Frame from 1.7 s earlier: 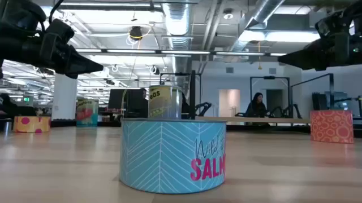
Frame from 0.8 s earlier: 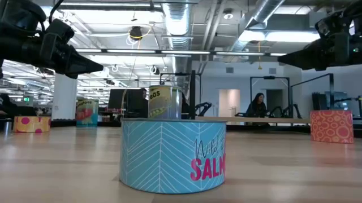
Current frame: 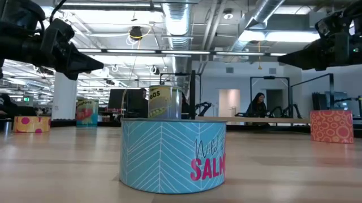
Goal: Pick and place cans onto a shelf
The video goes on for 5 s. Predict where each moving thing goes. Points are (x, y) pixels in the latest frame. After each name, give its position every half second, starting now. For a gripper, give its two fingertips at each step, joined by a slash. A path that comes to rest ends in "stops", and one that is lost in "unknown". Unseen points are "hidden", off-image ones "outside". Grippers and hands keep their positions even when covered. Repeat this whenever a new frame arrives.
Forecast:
yellow peas can: (165, 109) (165, 109) (165, 109) (165, 109) (165, 109) (165, 109) (165, 109) (165, 109) (193, 87) (227, 58) (225, 72)
robot's left gripper: (102, 67)/(102, 67) (103, 35)/(103, 35) (129, 34)/(129, 34) (156, 40)/(156, 40) (167, 61)/(166, 60) (172, 84)/(170, 87) (169, 77)/(166, 80) (166, 86)/(162, 88) (168, 91)/(167, 91) (218, 33)/(218, 33) (225, 46)/(225, 46)

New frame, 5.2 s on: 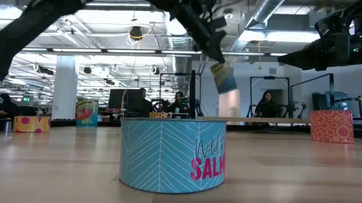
yellow peas can: (224, 77) (216, 88) (208, 99) (205, 104) stops
robot's left gripper: (222, 62)/(222, 62) (210, 86)/(210, 86) (210, 90)/(210, 90) (209, 90)/(210, 90) (213, 50)/(214, 50) (203, 36)/(203, 36) (149, 29)/(149, 29) (131, 32)/(131, 32) (130, 41)/(130, 41) (130, 34)/(130, 34) (130, 34)/(130, 34)

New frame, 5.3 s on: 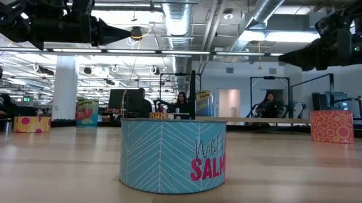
red circle-patterned can: (331, 126) (331, 126) (331, 126) (319, 122) (283, 110) (247, 97) (232, 100) (230, 109) stops
robot's left gripper: (130, 33)/(130, 33) (130, 34)/(130, 34) (130, 35)/(130, 35) (130, 41)/(130, 41) (130, 47)/(130, 47) (130, 48)/(130, 48) (130, 47)/(130, 47) (130, 47)/(130, 47) (130, 47)/(130, 47) (129, 50)/(129, 50) (130, 59)/(130, 59)
robot's right gripper: (279, 57)/(278, 58) (274, 44)/(274, 45) (317, 81)/(317, 81) (343, 112)/(338, 110) (323, 109)/(322, 109) (243, 71)/(243, 71) (230, 98)/(230, 98) (228, 102)/(228, 102) (226, 102)/(226, 102) (232, 81)/(232, 81) (231, 54)/(231, 54)

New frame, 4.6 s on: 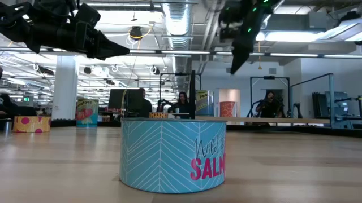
yellow can with pink dots: (32, 124) (32, 124) (32, 124) (32, 124) (32, 124) (38, 122) (71, 113) (104, 104) (161, 101) (191, 116) hidden
robot's left gripper: (129, 51)/(129, 51) (130, 64)/(130, 64) (132, 77)/(132, 77) (131, 93)/(131, 93) (94, 91)/(94, 91) (51, 100)/(53, 102) (35, 121)/(36, 124) (94, 108)/(93, 108) (166, 88)/(166, 88) (201, 116)/(201, 116) (190, 86)/(190, 84)
robot's right gripper: (232, 73)/(232, 73) (231, 48)/(231, 48) (236, 43)/(236, 44) (227, 38)/(226, 38) (223, 41)/(223, 41) (227, 37)/(227, 37) (227, 37)/(227, 38) (227, 37)/(226, 37) (228, 29)/(228, 29) (241, 28)/(240, 29) (245, 30)/(244, 31)

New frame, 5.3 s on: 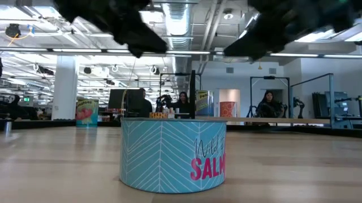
yellow can with pink dots: hidden hidden hidden hidden (198, 107) (239, 103) (257, 107) (253, 113) stops
robot's left gripper: (167, 50)/(165, 47) (140, 39)/(140, 38) (141, 43)/(141, 43) stops
robot's right gripper: (226, 54)/(224, 56) (206, 90)/(205, 91) (200, 121)/(198, 119) (200, 128)/(200, 127) (200, 101)/(200, 101) (238, 98)/(238, 98) (251, 104)/(251, 104) (248, 110)/(248, 110) stops

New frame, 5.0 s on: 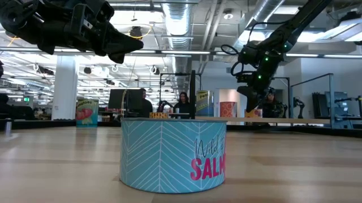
tall light blue can: hidden hidden hidden hidden hidden hidden hidden hidden hidden (361, 83) (355, 109)
robot's left gripper: (143, 45)/(143, 45) (143, 48)/(143, 48) (137, 50)/(137, 50) (135, 56)/(135, 56) (134, 56)/(134, 55) (134, 57)/(134, 57) (134, 58)/(134, 58) (135, 60)/(135, 60) (135, 60)/(135, 60) (133, 64)/(133, 64) (134, 63)/(134, 63)
robot's right gripper: (248, 111)/(249, 110) (246, 109)/(249, 108) (228, 72)/(228, 72) (238, 33)/(237, 33) (282, 26)/(282, 26) outside outside outside outside outside outside

